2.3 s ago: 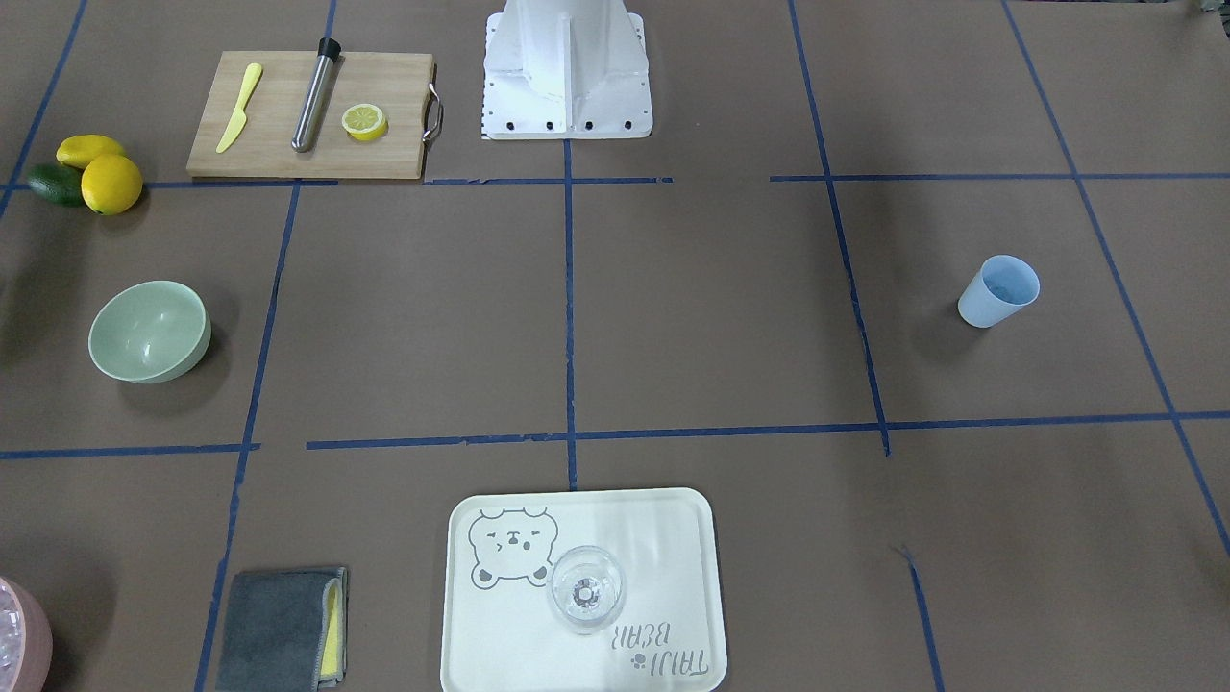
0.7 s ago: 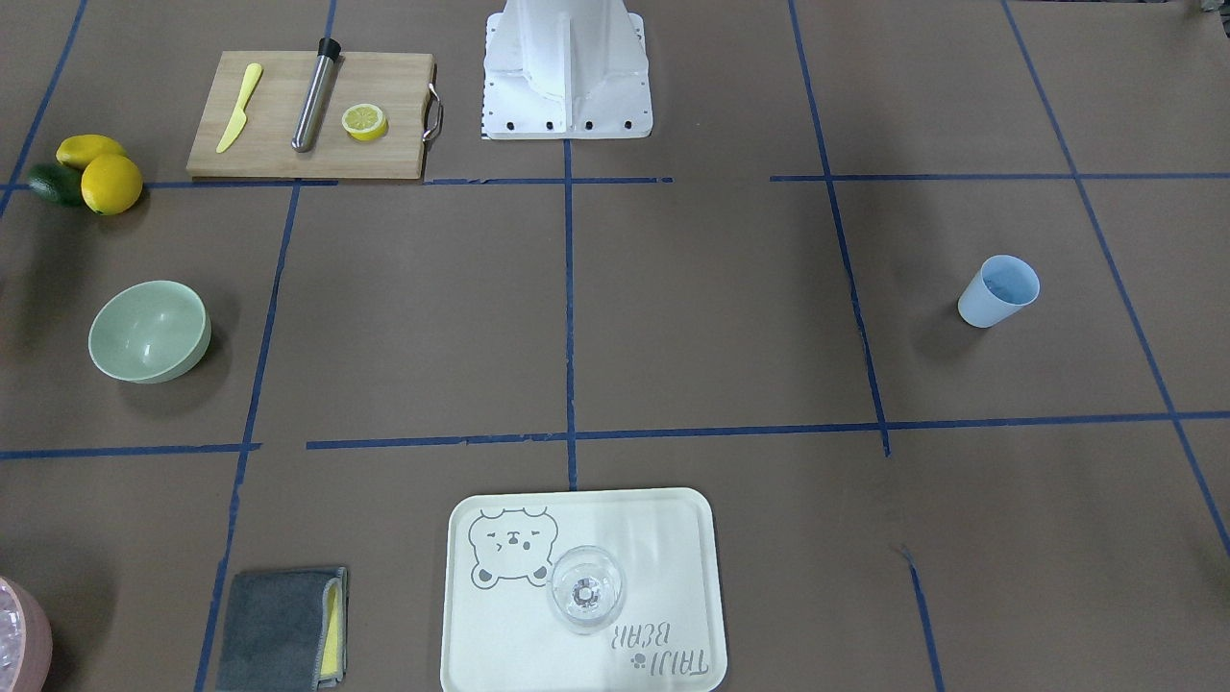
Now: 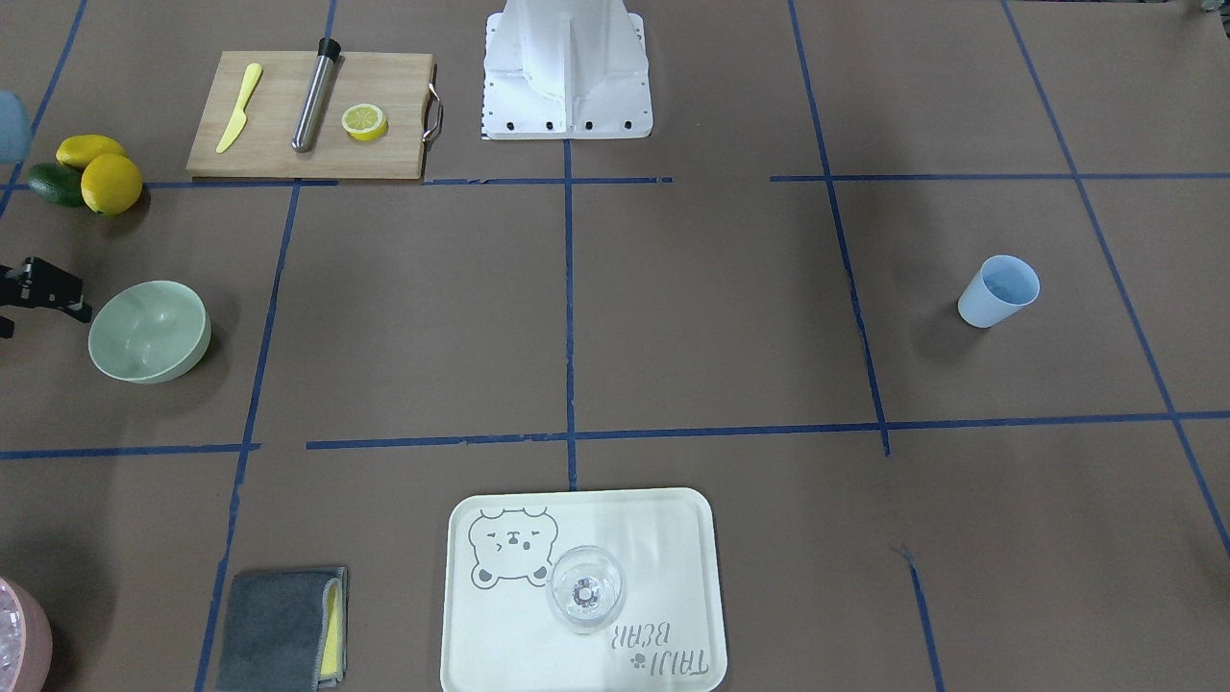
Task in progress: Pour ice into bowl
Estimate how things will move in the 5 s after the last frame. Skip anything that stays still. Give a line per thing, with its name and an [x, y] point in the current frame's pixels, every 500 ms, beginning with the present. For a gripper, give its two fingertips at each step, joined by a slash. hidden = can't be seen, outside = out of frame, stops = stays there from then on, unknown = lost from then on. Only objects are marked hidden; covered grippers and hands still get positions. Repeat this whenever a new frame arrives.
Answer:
green bowl: [150, 333] [151, 333] [151, 333] [218, 320] [362, 291] [493, 283] [620, 281] [649, 286] stops
robot's left gripper: outside outside outside outside outside outside outside outside outside/[1168, 246] [1081, 260]/[1014, 248] [1050, 231]/[987, 227]
robot's right gripper: [88, 317]/[16, 332] [128, 339]/[64, 352] [118, 350]/[102, 353] [138, 336]/[135, 337] [303, 304]/[300, 304] [533, 281]/[530, 281] [603, 281]/[600, 280] [608, 287]/[605, 287] [618, 278]/[580, 273] [558, 276]/[498, 266] [547, 271]/[488, 262]

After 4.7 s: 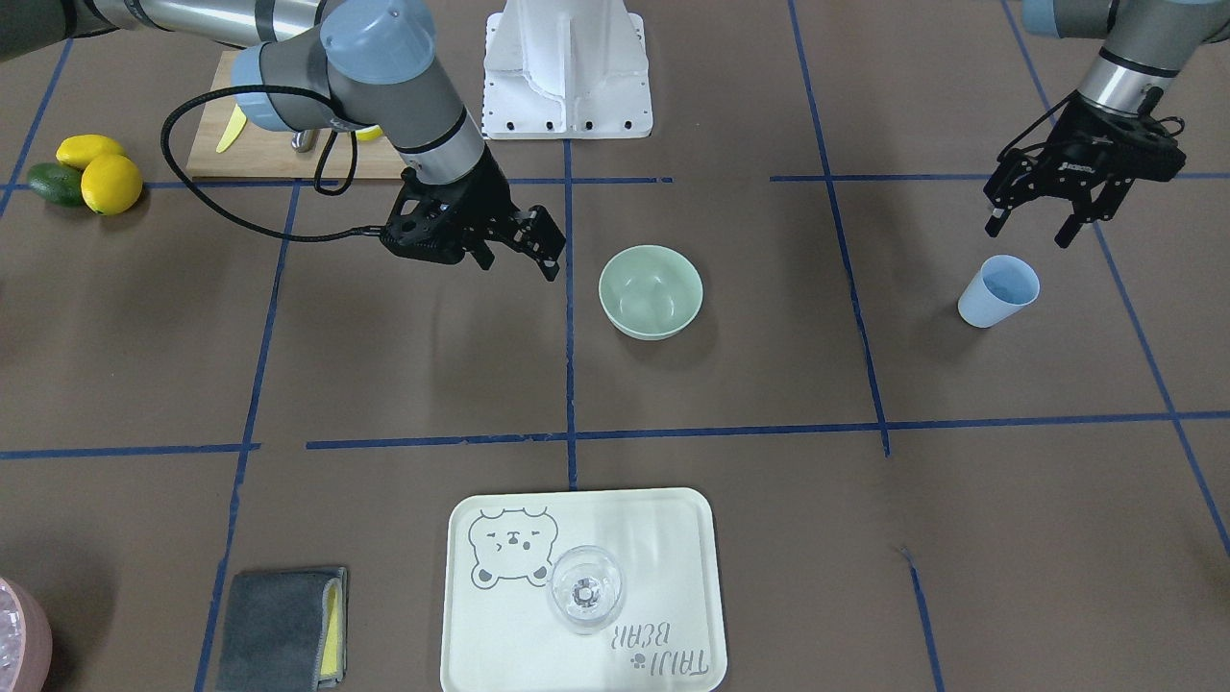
light blue cup: [999, 290] [999, 290] [999, 290] [999, 290] [999, 290] [999, 292] [1000, 294] [1003, 294] [984, 292] [964, 290] [937, 286]
robot's left gripper: [1059, 247]/[993, 237] [1040, 225]/[979, 224] [1027, 229]/[971, 233] [1018, 253]/[962, 257] [1001, 268]/[945, 271] [1019, 277]/[960, 283] [1021, 290]/[961, 297] [1031, 301]/[971, 309] [1024, 312]/[967, 320] [1016, 322]/[971, 326] [956, 322]/[903, 317]
robot's right gripper: [551, 276]/[491, 267] [547, 268]/[487, 260] [538, 271]/[478, 262] [508, 271]/[448, 263] [410, 267]/[347, 262] [401, 268]/[338, 264] [398, 271]/[334, 267] stops

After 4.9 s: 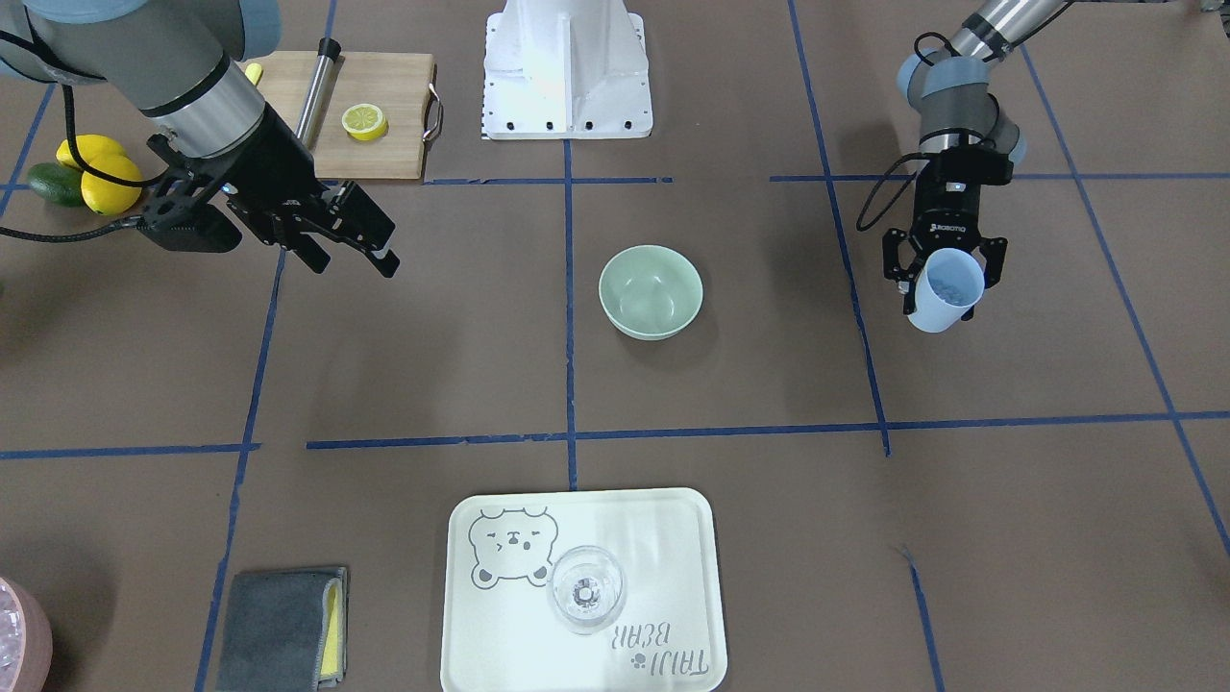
light blue cup: [946, 288] [865, 269] [792, 258] [735, 265] [703, 266] [689, 263] [686, 261] [689, 256] [702, 251] [727, 249] [779, 252]
robot's left gripper: [963, 323]/[911, 317] [896, 313]/[840, 309] [813, 288]/[766, 287] [745, 293]/[718, 293] [714, 295]/[706, 295] [695, 290]/[705, 289] [691, 286]/[710, 284] [693, 283]/[711, 282] [719, 274]/[713, 278] [752, 274]/[718, 278] [811, 278]/[764, 286]
robot's right gripper: [391, 272]/[327, 268] [367, 282]/[303, 276] [351, 291]/[289, 282] [334, 299]/[271, 291] [326, 300]/[263, 291] [325, 299]/[262, 291] [316, 301]/[254, 291] stops

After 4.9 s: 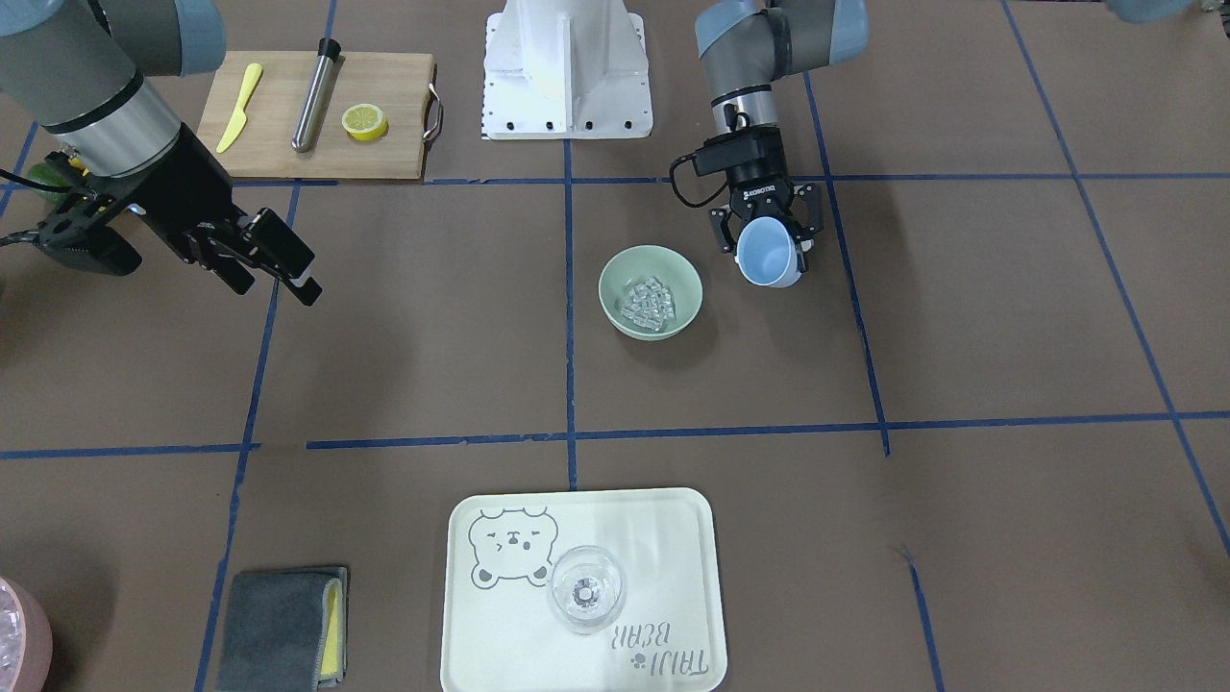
light blue cup: [769, 252] [862, 255] [938, 272] [987, 282] [1006, 287] [1011, 291] [1016, 295] stops
robot's left gripper: [804, 277]/[758, 285] [891, 280]/[841, 287] [960, 297]/[911, 304] [1007, 306]/[960, 308] [1025, 313]/[978, 316] [1028, 315]/[982, 319] [1027, 320]/[983, 324] [1032, 322]/[988, 326] [1034, 322]/[990, 326] [1046, 314]/[986, 320] [1048, 312]/[986, 319]

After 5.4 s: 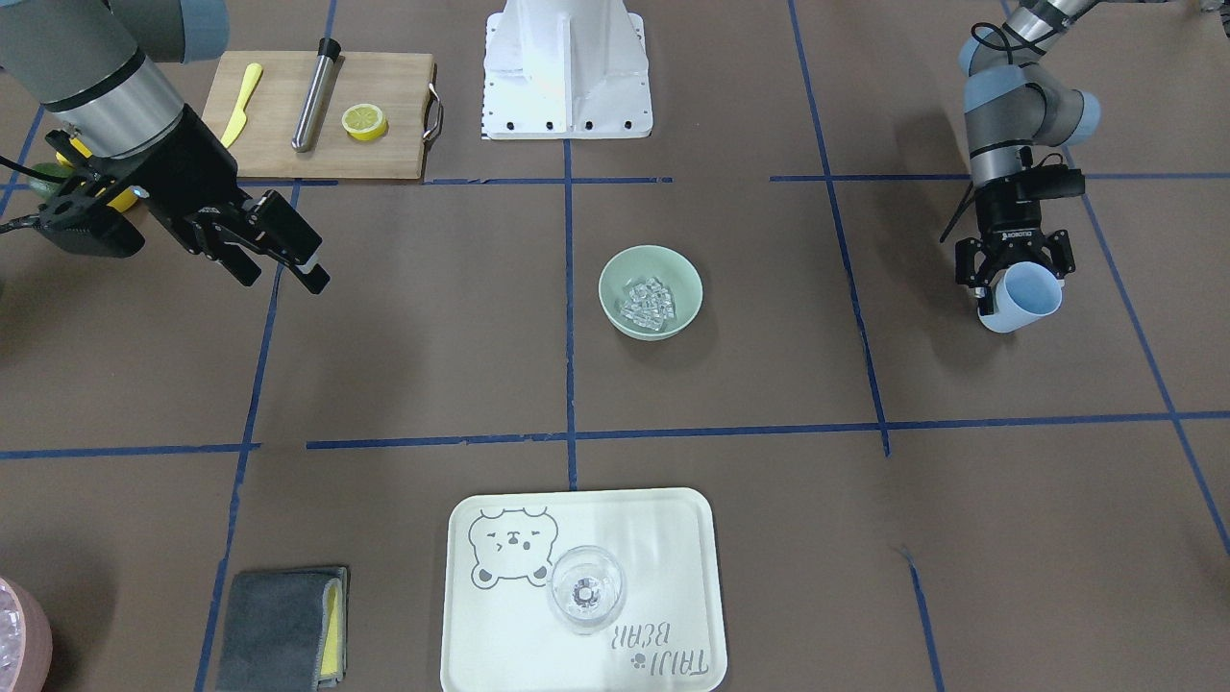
robot's left gripper: [1050, 311]/[989, 318] [1049, 309]/[988, 315] [1046, 308]/[985, 313] [1043, 303]/[982, 308] [1036, 294]/[975, 297] [1037, 282]/[976, 284] [1029, 259]/[970, 255] [1025, 226]/[966, 215] [1060, 205]/[999, 188] [1119, 224]/[1052, 202] [1209, 288]/[1128, 270]
robot's right gripper: [321, 288]/[258, 282] [320, 287]/[257, 281] [319, 278]/[255, 271] [319, 277]/[254, 270] [319, 276]/[255, 269] [318, 276]/[254, 269] [317, 278]/[253, 270] [316, 281]/[252, 272] [350, 273]/[286, 266] [414, 264]/[348, 260] [480, 266]/[412, 265]

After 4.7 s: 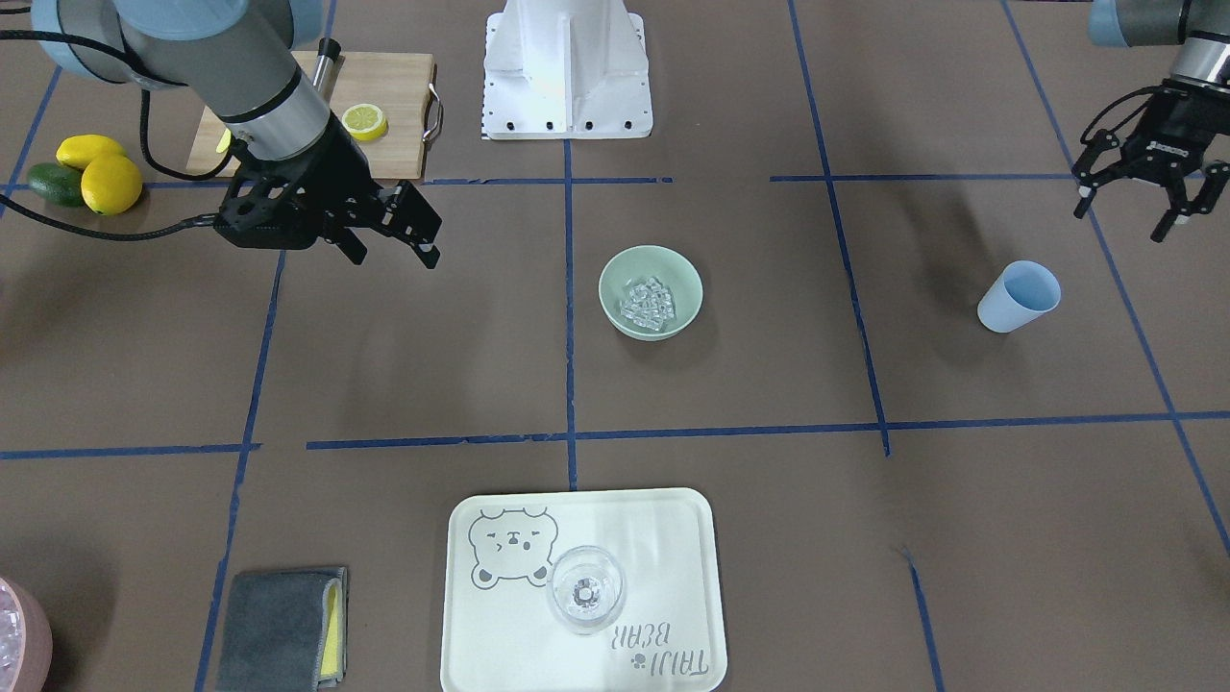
green bowl: [650, 292] [650, 292] [650, 292] [650, 292] [649, 291] [648, 291] [551, 288] [398, 285] [246, 282] [175, 284] [178, 289]
ice cubes: [648, 304] [648, 304] [648, 304] [648, 304] [646, 304] [644, 304] [552, 301] [408, 296] [263, 291] [196, 291] [201, 297]
robot's left gripper: [1152, 242]/[1080, 220] outside/[1148, 289] outside/[1200, 293] outside/[1219, 298] outside/[1222, 297] outside/[1224, 292] outside/[1221, 284] stops
robot's right gripper: [433, 263]/[366, 260] [503, 267]/[435, 266] [591, 274]/[525, 272] [631, 284]/[569, 280] [621, 293]/[579, 290] [603, 294]/[600, 293] [546, 293]/[543, 292] [368, 292]/[365, 292] [177, 295]/[174, 295] [125, 289]/[122, 289] [135, 297]/[132, 297]

